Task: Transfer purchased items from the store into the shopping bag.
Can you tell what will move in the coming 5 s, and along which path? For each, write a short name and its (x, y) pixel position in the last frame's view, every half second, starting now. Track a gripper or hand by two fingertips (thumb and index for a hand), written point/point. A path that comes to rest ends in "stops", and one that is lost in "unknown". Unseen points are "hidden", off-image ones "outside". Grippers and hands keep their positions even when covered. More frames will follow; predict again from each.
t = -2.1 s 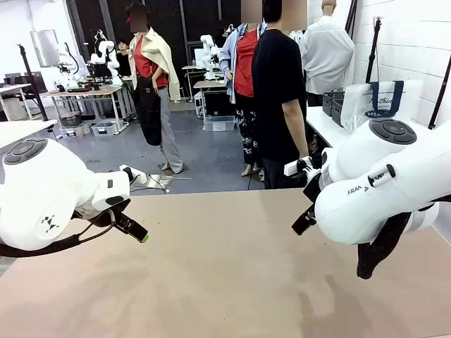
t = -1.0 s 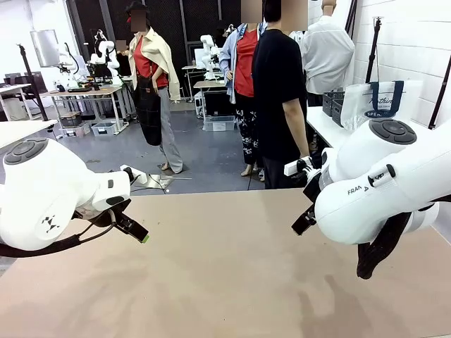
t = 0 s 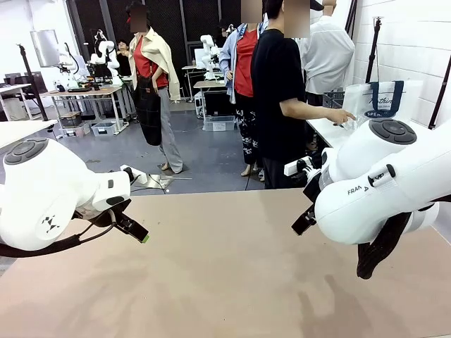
translucent white shopping bag with navy handles: (381, 108) (373, 110) (363, 114) (349, 118) (315, 129) (277, 151) (244, 184) (226, 205) (223, 210) stops
hand on the left: (349, 117)/(357, 120) (340, 118)/(349, 119) (328, 117)/(338, 116) (311, 118)/(323, 116) (280, 126)/(291, 124) (255, 139)/(261, 139) (231, 158)/(233, 166) (219, 175)/(222, 185) (215, 176)/(218, 187) (217, 169)/(217, 180) (236, 173)/(245, 180)
hand on the right: outside outside outside (316, 134)/(313, 143) (309, 141)/(308, 152) (296, 158)/(293, 171) (270, 185)/(272, 200) (260, 201)/(260, 217) (262, 193)/(267, 209) (288, 175)/(292, 185) (283, 169)/(286, 180)

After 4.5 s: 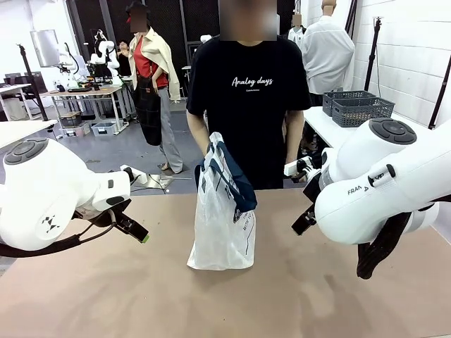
hand on the left: (217, 169)/(217, 180) (236, 173)/(245, 180) (240, 180)/(245, 188) (251, 189)/(249, 199) (285, 192)/(281, 202) (314, 184)/(309, 195) (332, 185)/(327, 197) (335, 179)/(332, 191) (340, 153)/(341, 164) (346, 126)/(350, 137) (349, 111)/(355, 120)
hand on the right: (288, 175)/(292, 185) (283, 169)/(286, 180) (280, 165)/(282, 177) outside outside outside outside outside outside outside outside
robot's left gripper: (145, 241)/(123, 227) (145, 241)/(123, 227) (146, 241)/(123, 228) (155, 233)/(134, 222) (154, 201)/(135, 193) (175, 166)/(155, 162) (185, 160)/(162, 159) (181, 166)/(156, 166) (185, 152)/(157, 157) (193, 156)/(165, 162) (194, 157)/(166, 163)
robot's right gripper: (319, 215)/(296, 232) (319, 215)/(296, 232) (319, 215)/(296, 233) (306, 214)/(283, 228) (295, 175)/(274, 186) (263, 151)/(241, 159) (249, 145)/(227, 153) (251, 142)/(228, 149) (253, 135)/(228, 140) (246, 138)/(220, 142) (243, 140)/(217, 143)

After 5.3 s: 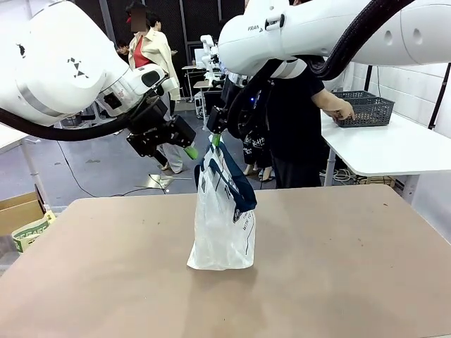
translucent white shopping bag with navy handles: (223, 210) (223, 210) (223, 210) (223, 210) (223, 210) (223, 210) (222, 209) (221, 209) (220, 206) (220, 203) (224, 201)
dark gray plastic basket: (362, 112) (359, 104) (354, 106) (354, 117) (353, 127) (352, 138) (363, 149) (365, 167) (353, 186) (357, 204) (364, 220)
brown spiral notebook: hidden hidden hidden hidden hidden (347, 143) (355, 152) (357, 166) (345, 182) (347, 197) (353, 212)
hand on the left: (348, 111)/(354, 120) (345, 103)/(352, 111) (340, 104)/(346, 113) (332, 112)/(338, 122) (324, 120)/(330, 131) (316, 128)/(322, 139) (321, 131)/(324, 146) (322, 138)/(321, 157) (312, 151)/(309, 170) (310, 165)/(308, 183) (312, 178)/(310, 196)
hand on the right: outside (330, 106)/(335, 113) (326, 101)/(330, 109) (324, 106)/(329, 114) (323, 111)/(328, 118) (321, 117)/(326, 123) (333, 124)/(339, 132) (340, 135)/(347, 145) (333, 148)/(340, 158) (331, 161)/(339, 171) (335, 172)/(342, 183)
robot's left gripper: (195, 158)/(167, 164) (200, 161)/(172, 167) (204, 169)/(176, 175) (204, 173)/(177, 178) (204, 176)/(176, 181) (203, 178)/(176, 183) (198, 185)/(170, 190) (197, 187)/(171, 190) (192, 190)/(179, 192) (183, 190)/(183, 190) (173, 193)/(172, 193)
robot's right gripper: (241, 143)/(214, 145) (238, 148)/(212, 150) (240, 150)/(214, 152) (240, 140)/(213, 142) (234, 144)/(207, 146) (239, 163)/(212, 167) (244, 163)/(218, 169) (243, 164)/(218, 169) (236, 166)/(222, 170) (251, 171)/(249, 171) (270, 168)/(270, 168)

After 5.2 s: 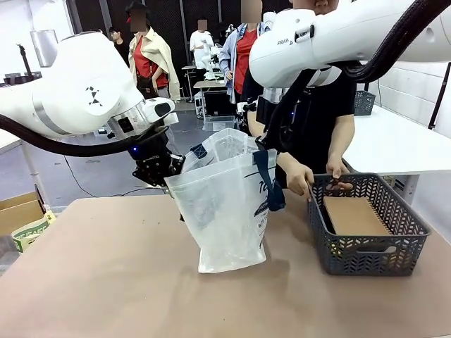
brown spiral notebook: (355, 218) (356, 219) (353, 220) (352, 220) (353, 210) (340, 141) (299, 136) (276, 132) (267, 133) (276, 145) (278, 145)
black bundled item: (371, 248) (373, 248) (373, 249) (373, 249) (373, 249) (373, 249) (373, 249) (373, 249) (362, 232) (307, 151) (316, 155)
hand on the left: (312, 183)/(310, 201) (300, 171)/(298, 179) (299, 159)/(306, 165) (337, 105)/(345, 110) (351, 74)/(359, 77) (313, 133)/(318, 140) (287, 140)/(290, 149) (270, 139)/(273, 149) (264, 139)/(270, 149) (289, 150)/(308, 164) (288, 149)/(304, 156)
hand on the right: (336, 177)/(343, 187) (340, 160)/(351, 178) (344, 201)/(374, 212) (350, 214)/(378, 219) (353, 197)/(374, 202) (343, 129)/(350, 141) (324, 134)/(329, 148) (354, 211)/(367, 219) (348, 221)/(358, 229) (309, 145)/(310, 161) (312, 147)/(314, 167)
robot's left gripper: (176, 196)/(176, 196) (175, 196)/(174, 196) (167, 194)/(167, 194) (166, 199)/(166, 199) (168, 201)/(168, 201) (175, 199)/(175, 199) stops
robot's right gripper: (270, 167)/(270, 168) (272, 168)/(271, 168) (278, 168)/(278, 168) (281, 171)/(281, 171) stops

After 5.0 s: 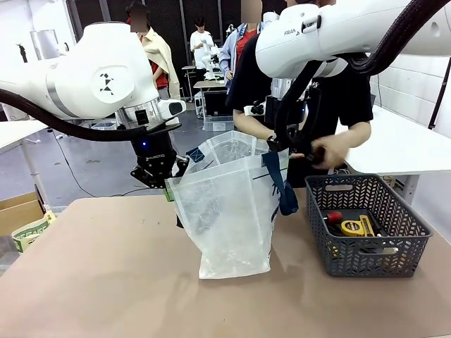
brown spiral notebook: (278, 145) (274, 141) (270, 133) (257, 122) (218, 100) (211, 121) (215, 159) (228, 200) (231, 234) stops
black bundled item: (316, 155) (348, 223) (350, 214) (353, 182) (326, 126) (279, 124) (252, 123) (248, 116) (232, 99) (219, 146) (231, 236)
slim black tool: (336, 231) (338, 231) (345, 226) (354, 195) (337, 142) (285, 139) (259, 134) (251, 127) (226, 120) (220, 168) (227, 243)
hand on the left: (288, 149)/(304, 156) (274, 140)/(280, 150) (265, 136)/(265, 146) (248, 121)/(244, 132) (207, 94)/(199, 104) (202, 106)/(189, 115) (205, 137)/(188, 147) (211, 149)/(200, 159) (206, 101)/(202, 115) (193, 129)/(189, 137) (220, 132)/(217, 144)
hand on the right: (312, 147)/(314, 167) (351, 217)/(362, 238) (353, 220)/(359, 228) (352, 180)/(363, 190) (322, 131)/(329, 139) (278, 124)/(283, 135) (255, 121)/(261, 132) (252, 115)/(253, 123) (235, 94)/(224, 107) (207, 123)/(212, 143) (209, 146)/(224, 161)

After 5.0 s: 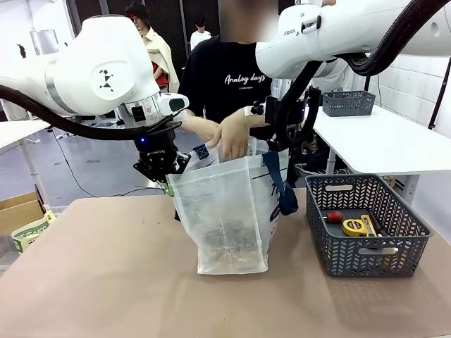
yellow tape measure: (354, 227) (354, 227) (357, 231) (350, 231) hidden hidden (346, 228) (342, 223) (349, 213) (359, 172) (359, 137)
stubby red screwdriver: (333, 217) (333, 217) (333, 218) (341, 222) (350, 232) (348, 226) (345, 217) (347, 213) (350, 196) (350, 159) (347, 131)
yellow utility knife: (369, 228) (369, 228) (369, 228) (368, 228) (368, 228) (368, 227) (368, 224) (371, 215) (378, 189) (389, 140) (390, 123)
thin pen-like tool: (377, 229) (377, 229) hidden hidden (371, 232) (369, 231) (367, 229) (369, 222) (378, 198) (390, 149) (393, 127)
hand on the left: (220, 132)/(217, 144) (280, 131)/(279, 141) (338, 216)/(328, 220) (345, 220)/(334, 229) (352, 232)/(343, 239) (350, 229)/(345, 239) (347, 223)/(343, 234) (351, 220)/(338, 226) (355, 205)/(342, 217) (358, 163)/(350, 178) (353, 132)/(348, 148)
hand on the right: (209, 146)/(224, 161) (329, 154)/(340, 164) (357, 226)/(381, 237) (361, 228)/(378, 237) (358, 228)/(377, 236) (359, 227)/(377, 235) (359, 225)/(377, 233) (359, 215)/(378, 223) (363, 187)/(380, 198) (372, 140)/(381, 145) (369, 125)/(380, 132)

